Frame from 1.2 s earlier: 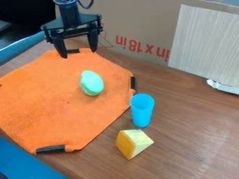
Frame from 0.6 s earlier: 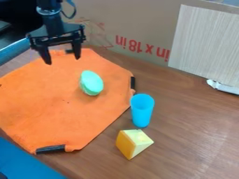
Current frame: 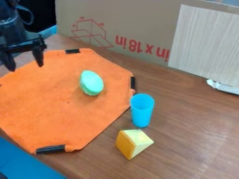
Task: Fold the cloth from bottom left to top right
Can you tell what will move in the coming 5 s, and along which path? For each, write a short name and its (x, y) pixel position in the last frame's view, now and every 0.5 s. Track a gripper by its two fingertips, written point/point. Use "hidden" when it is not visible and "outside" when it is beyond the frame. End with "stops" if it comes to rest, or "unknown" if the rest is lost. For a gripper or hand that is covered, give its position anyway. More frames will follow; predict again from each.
orange cloth: (60, 99) (60, 99) (60, 99) (60, 99) (60, 99) (61, 99) (64, 99) (67, 100) (72, 100) (80, 99) (86, 94)
black robot gripper: (12, 71)/(41, 67) (0, 85)/(19, 80) outside outside outside outside outside outside (43, 70)/(51, 69) (77, 61)/(85, 60) (99, 61)/(106, 60)

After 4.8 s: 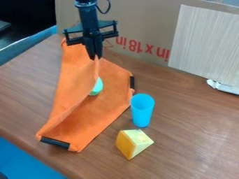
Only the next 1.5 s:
orange cloth: (84, 95) (90, 93) (94, 94) (92, 95)
black robot gripper: (93, 60)/(100, 59) (108, 65)/(115, 64) (114, 73)/(126, 71) (107, 82)/(132, 78)

